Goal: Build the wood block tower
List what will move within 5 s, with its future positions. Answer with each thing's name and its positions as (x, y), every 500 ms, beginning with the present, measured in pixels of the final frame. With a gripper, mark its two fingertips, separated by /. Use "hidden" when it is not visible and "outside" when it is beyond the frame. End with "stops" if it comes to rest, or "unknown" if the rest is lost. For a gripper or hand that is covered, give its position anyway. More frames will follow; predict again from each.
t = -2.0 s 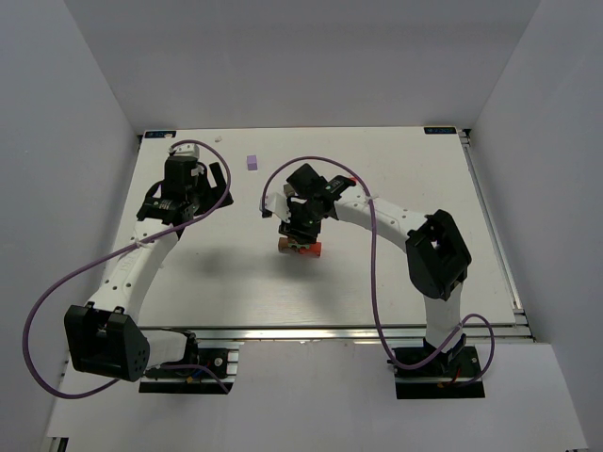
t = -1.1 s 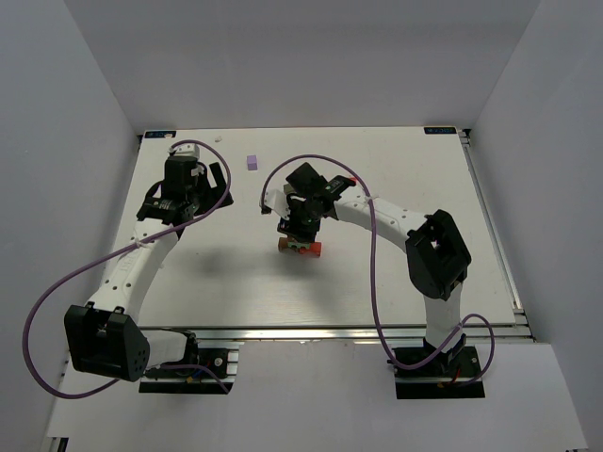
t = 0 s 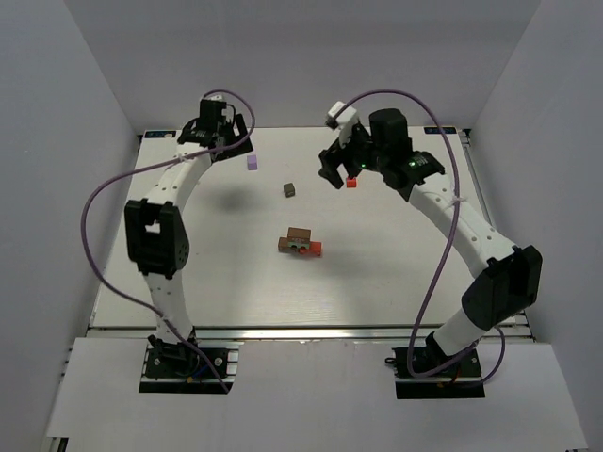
purple cube: (252, 163) (252, 163) (252, 163) (253, 161) (255, 158) (303, 181) hidden hidden (302, 229) stops
robot's left gripper: (222, 157)/(248, 149) (236, 164)/(257, 159) (245, 160)/(258, 158) (245, 160)/(254, 159) (258, 150)/(266, 154) (304, 169)/(305, 180) (314, 222)/(314, 232) (312, 218)/(312, 228) (308, 227)/(307, 237) stops
robot's right gripper: (320, 172)/(339, 149) (349, 179)/(373, 167) (351, 179)/(375, 168) (350, 183)/(374, 172) (354, 193)/(376, 179) (364, 191)/(388, 173) (371, 196)/(397, 179) (374, 196)/(401, 180) stops

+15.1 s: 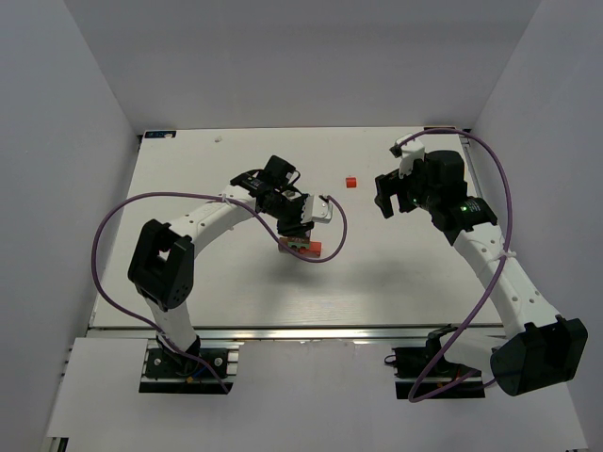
robot's left gripper: (308, 226)/(307, 237) (308, 226)/(306, 237) (308, 227)/(306, 237) (308, 227)/(306, 237) (308, 227)/(306, 237) (307, 226)/(306, 237) (307, 225)/(306, 237) (307, 225)/(306, 237) (309, 216)/(306, 242) (312, 210)/(309, 239) (295, 156)/(310, 181)

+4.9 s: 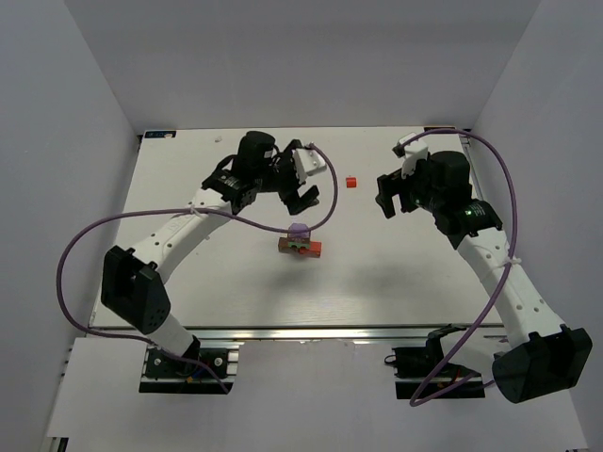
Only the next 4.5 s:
dark olive cube: hidden (289, 190) (289, 190) (289, 190) (289, 190) (288, 189) (290, 188) (297, 201) (302, 213) (299, 220)
robot's left gripper: (307, 170)/(318, 200) (282, 160)/(298, 180) (280, 170)/(294, 188) (284, 174)/(296, 191) (283, 178)/(293, 191) (286, 181)/(291, 187) (289, 179)/(293, 185) (288, 178)/(288, 188) (305, 207)/(303, 216) (301, 215)/(300, 224)

